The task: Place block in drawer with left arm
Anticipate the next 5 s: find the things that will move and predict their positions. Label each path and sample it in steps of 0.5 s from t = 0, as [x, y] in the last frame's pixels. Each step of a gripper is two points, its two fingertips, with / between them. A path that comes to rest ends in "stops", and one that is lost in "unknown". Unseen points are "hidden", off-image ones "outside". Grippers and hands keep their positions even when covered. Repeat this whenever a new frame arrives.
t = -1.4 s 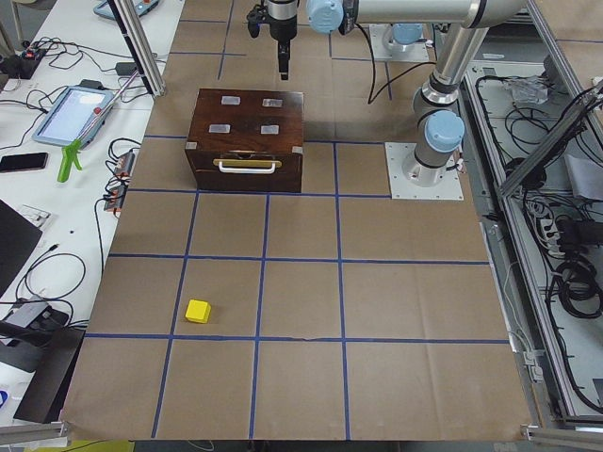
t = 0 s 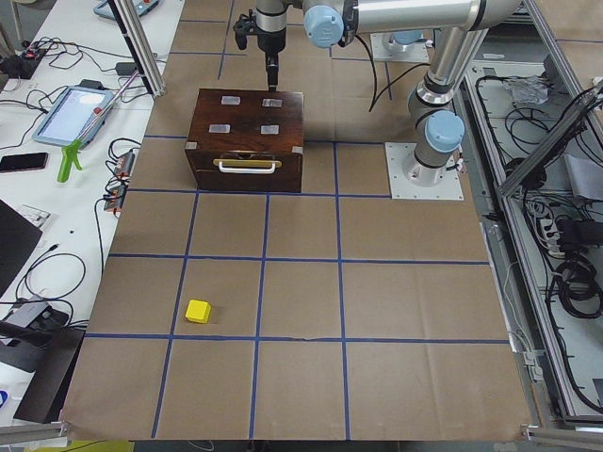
robot's left gripper: [274, 91]/[273, 71] [265, 114]/[265, 92] [255, 142]/[255, 117] [256, 167]/[258, 139] [258, 175]/[260, 146] [257, 182]/[258, 154] [255, 190]/[256, 162] [252, 195]/[253, 168] [248, 200]/[249, 173] [242, 204]/[244, 178] [242, 209]/[244, 182]

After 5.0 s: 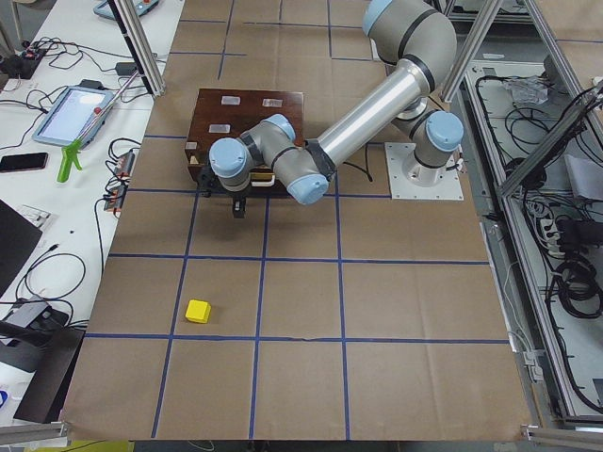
wooden drawer with white handle: [244, 169] [244, 173] [243, 178] [243, 181] stops
robot's left gripper: [242, 210]/[244, 183] [243, 220]/[245, 192] [242, 228]/[244, 200] [241, 237]/[243, 209] [238, 241]/[241, 212] [230, 242]/[234, 212] [210, 260]/[215, 230] [187, 285]/[193, 254] [182, 313]/[189, 281] [190, 320]/[195, 289] [196, 322]/[200, 293]

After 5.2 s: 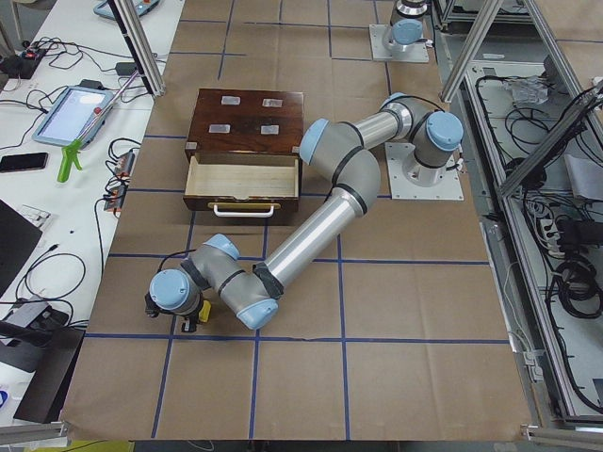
yellow block: [198, 312] [200, 295] [203, 278] [218, 243] [240, 200] [257, 177] [265, 167] [265, 169] [266, 172] [266, 176] [267, 180]
robot's left gripper: [197, 319]/[200, 297] [194, 315]/[197, 297] [196, 292]/[199, 273] [222, 254]/[223, 236] [239, 212]/[239, 195] [260, 180]/[259, 165] [266, 173]/[264, 158] [265, 179]/[264, 165] [266, 181]/[264, 167] [265, 183]/[263, 162] [264, 176]/[261, 151]

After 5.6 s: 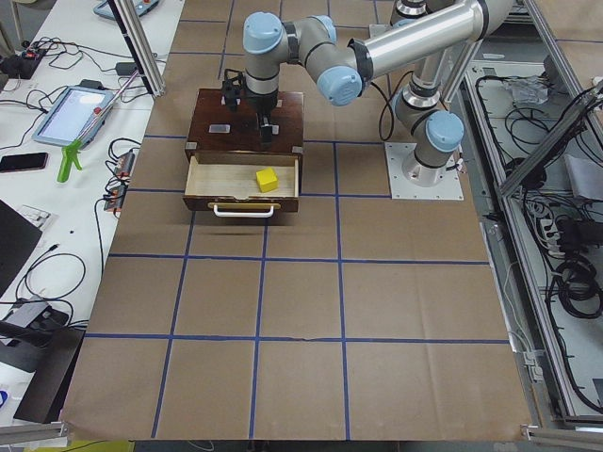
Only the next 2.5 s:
robot's left gripper: [265, 134]/[260, 111] [273, 95]/[267, 74] [286, 78]/[282, 58] [291, 82]/[289, 63] stops

